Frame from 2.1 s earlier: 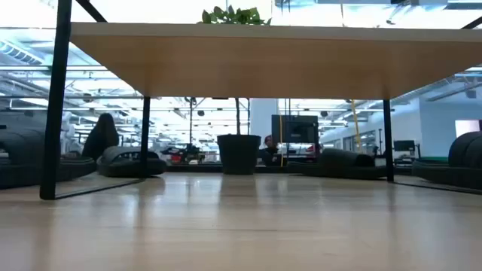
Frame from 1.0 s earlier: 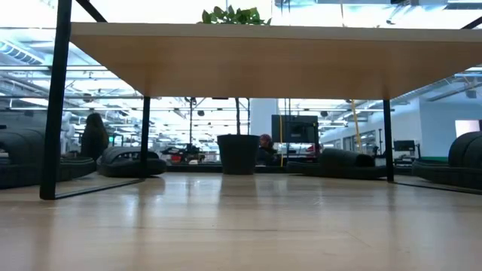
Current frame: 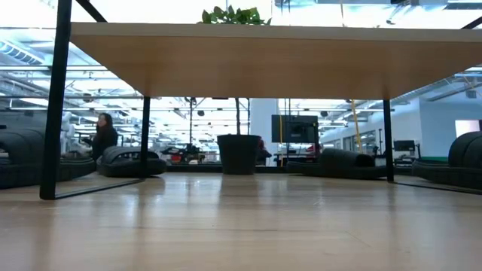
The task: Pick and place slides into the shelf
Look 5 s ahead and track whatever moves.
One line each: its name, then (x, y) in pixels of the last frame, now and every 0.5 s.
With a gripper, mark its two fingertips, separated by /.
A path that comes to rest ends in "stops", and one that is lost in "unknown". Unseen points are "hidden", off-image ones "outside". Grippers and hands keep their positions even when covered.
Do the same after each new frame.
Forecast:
right gripper: outside outside outside outside outside outside outside (351, 4)/(353, 1) (359, 19)/(362, 16) (411, 45)/(415, 45) (452, 66)/(456, 66)

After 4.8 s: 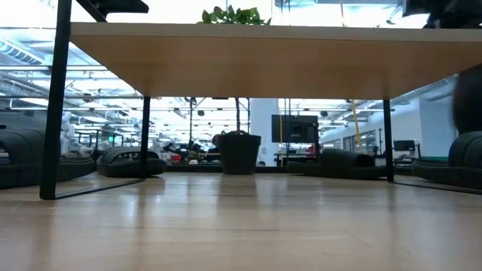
right gripper: (447, 66)/(452, 66) (460, 66)/(464, 65) (466, 104)/(472, 104) (467, 121)/(473, 121) (477, 132)/(480, 132) (465, 125)/(471, 124) (470, 110)/(476, 109) outside outside outside outside

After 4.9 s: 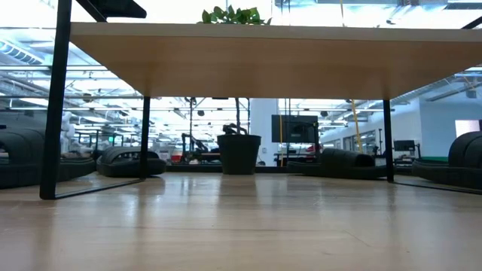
black slide sandal: (459, 161) (459, 161) (459, 161) (457, 160) (454, 158) (450, 155) (452, 152) (454, 154) (447, 150) (446, 148) (440, 140)
left gripper: (146, 16)/(145, 13) (146, 17)/(144, 14) (145, 18)/(144, 15) (145, 20)/(143, 17) (146, 24)/(144, 21) (147, 28)/(144, 25) stops

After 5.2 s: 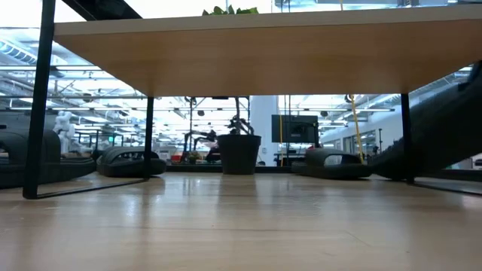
black slide sandal: (435, 135) (425, 123) (382, 84) (356, 44) (333, 13) (317, 7) (282, 2) hidden hidden hidden (332, 24)
right gripper: (467, 92)/(480, 105) (437, 84)/(458, 96) (395, 46)/(414, 58) (378, 23)/(396, 33) outside outside outside outside outside outside outside

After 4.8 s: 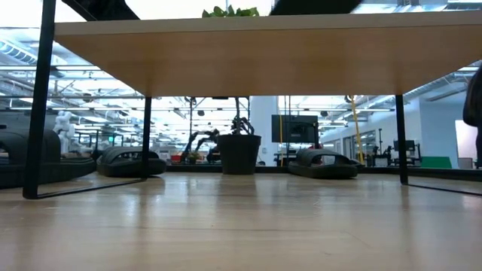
black slide sandal: (318, 8) (354, 49) (342, 48) (338, 41) (346, 25) (360, 16) (371, 11) stops
wooden shelf with black metal frame: (270, 60) (270, 60) (268, 54) (264, 51) (261, 52) (259, 57) stops
left gripper: (147, 32)/(144, 29) (147, 32)/(144, 29) (145, 32)/(141, 29) (143, 32)/(140, 29) (143, 32)/(140, 29) (143, 32)/(140, 29) (142, 32)/(139, 29) (139, 33)/(136, 30) (142, 32)/(139, 29) (156, 26)/(153, 23) (197, 1)/(194, 0)
right gripper: outside (373, 11)/(392, 24) (363, 14)/(382, 27) (363, 12)/(381, 26) (375, 5)/(390, 18) (392, 1)/(406, 15) (404, 0)/(417, 14) stops

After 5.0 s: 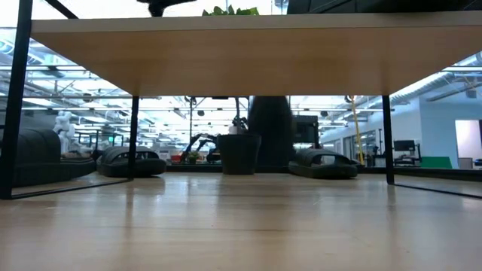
black slide sandal: (373, 11) (373, 11) (373, 11) (373, 11) (373, 11) (373, 11) (373, 11) (369, 11) (360, 14) (349, 16) (339, 19)
wooden shelf with black metal frame: (258, 60) (258, 60) (258, 60) (258, 60) (258, 60) (258, 60) (258, 60) (257, 62) (251, 66) (245, 69) (239, 72)
left gripper: (197, 1)/(194, 0) (252, 1)/(248, 0) (260, 13)/(254, 12) (272, 23)/(265, 22) (289, 24)/(283, 24) (300, 22)/(293, 22) (307, 20)/(300, 20) (310, 19)/(304, 19) (309, 19)/(302, 19) (307, 15)/(300, 15) (304, 11)/(297, 11)
right gripper: (407, 0)/(419, 14) (407, 0)/(419, 14) (407, 0)/(419, 14) (407, 0)/(419, 14) (407, 0)/(419, 14) (407, 0)/(419, 14) (407, 0)/(419, 14) (402, 1)/(414, 15) (389, 3)/(401, 19) (375, 6)/(388, 22) (361, 8)/(374, 25)

